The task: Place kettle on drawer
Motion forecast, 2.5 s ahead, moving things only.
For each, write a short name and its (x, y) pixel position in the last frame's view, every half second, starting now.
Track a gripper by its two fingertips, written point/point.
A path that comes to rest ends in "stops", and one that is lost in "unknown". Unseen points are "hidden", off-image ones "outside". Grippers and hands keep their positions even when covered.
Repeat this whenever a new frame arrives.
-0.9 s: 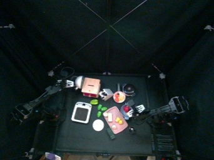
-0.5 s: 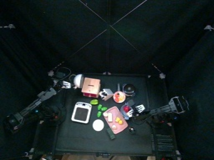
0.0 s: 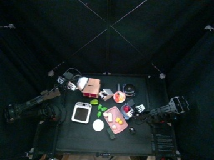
silver toy kettle: (82, 83) (87, 81) (88, 82) (89, 82) stops
robot's left gripper: (74, 77)/(78, 80) (80, 75)/(83, 78) (86, 78)/(88, 81) (88, 78)/(90, 82) stops

